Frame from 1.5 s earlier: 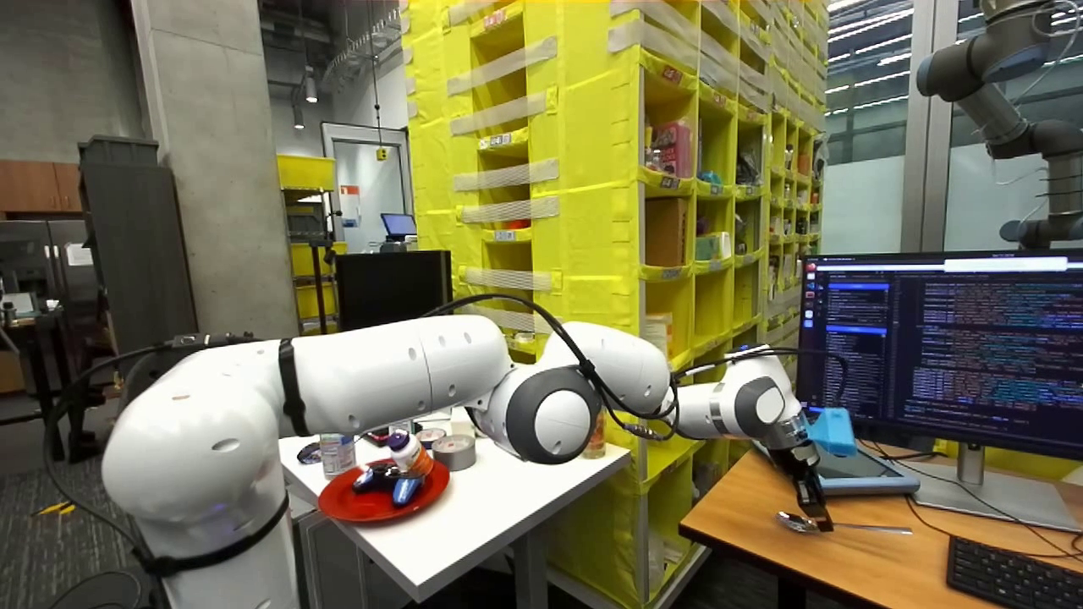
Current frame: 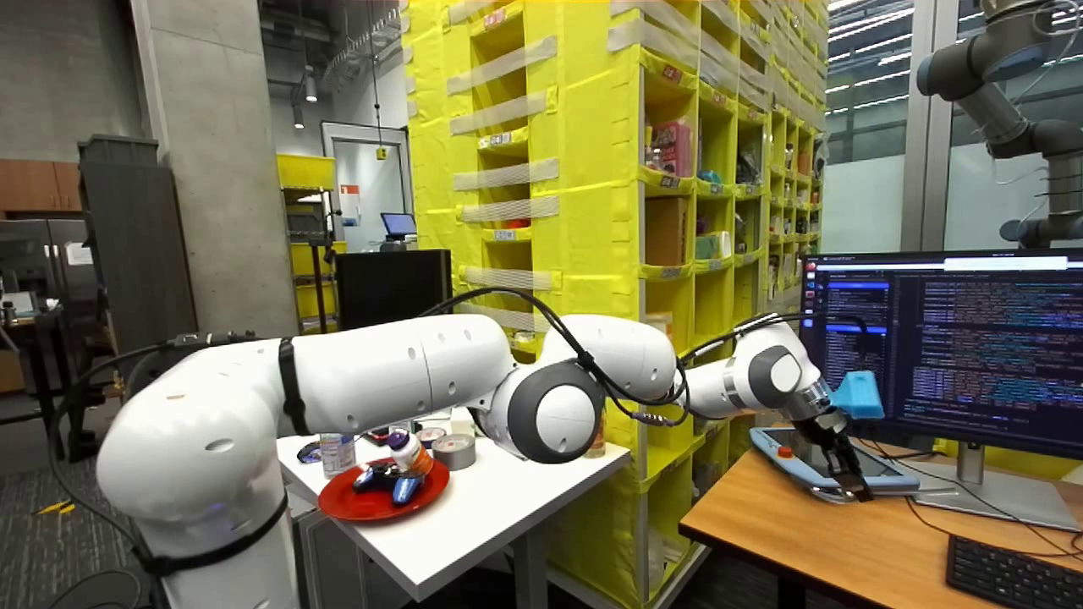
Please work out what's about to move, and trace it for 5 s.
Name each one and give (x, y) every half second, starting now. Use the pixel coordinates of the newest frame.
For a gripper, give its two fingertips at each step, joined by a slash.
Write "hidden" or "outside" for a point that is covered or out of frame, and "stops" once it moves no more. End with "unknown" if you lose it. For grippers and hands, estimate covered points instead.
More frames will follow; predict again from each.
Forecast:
metal spoon: (875, 496) (847, 510) (818, 524) (796, 527) (776, 524) (757, 520) (726, 514) (692, 507) (653, 509) (621, 519) (623, 518)
gripper: (868, 497)/(868, 500) (851, 503)/(851, 506) (807, 513)/(806, 515) (789, 523)/(788, 525) (775, 521)/(774, 523) (747, 515)/(745, 517) (721, 508)/(719, 509) (694, 502)/(692, 503) (644, 504)/(642, 505) (613, 518)/(611, 519) (615, 518)/(613, 518)

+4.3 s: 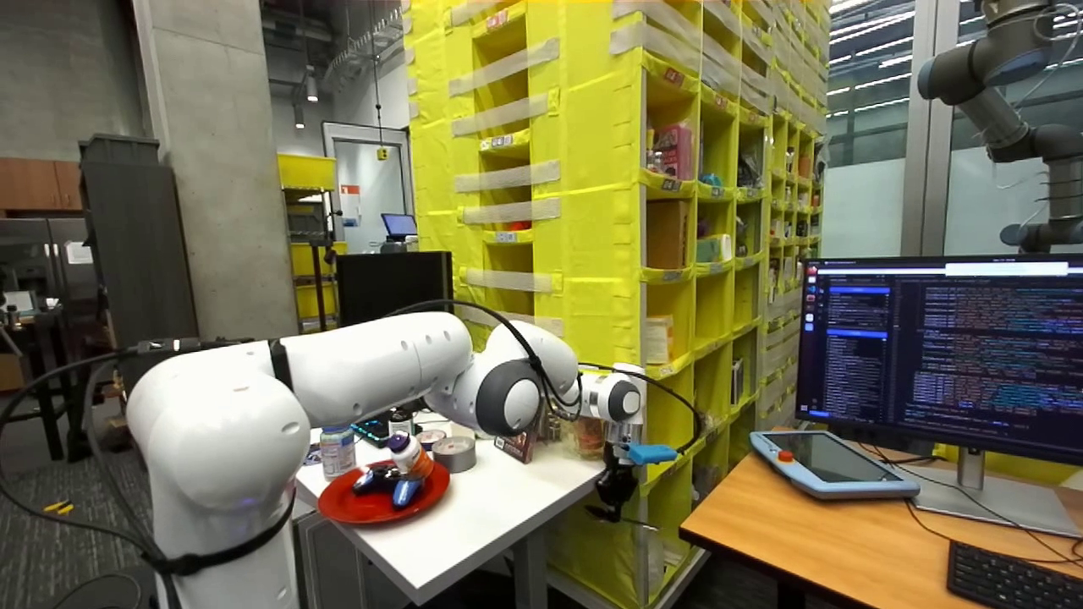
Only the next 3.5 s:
metal spoon: (621, 519) (621, 518) (626, 519) (612, 546) (594, 573) (569, 595) hidden hidden
gripper: (614, 518)/(613, 518) (614, 518)/(612, 519) (621, 520)/(619, 521) (614, 541)/(611, 541) (595, 565)/(591, 566) (563, 593)/(559, 593) outside outside

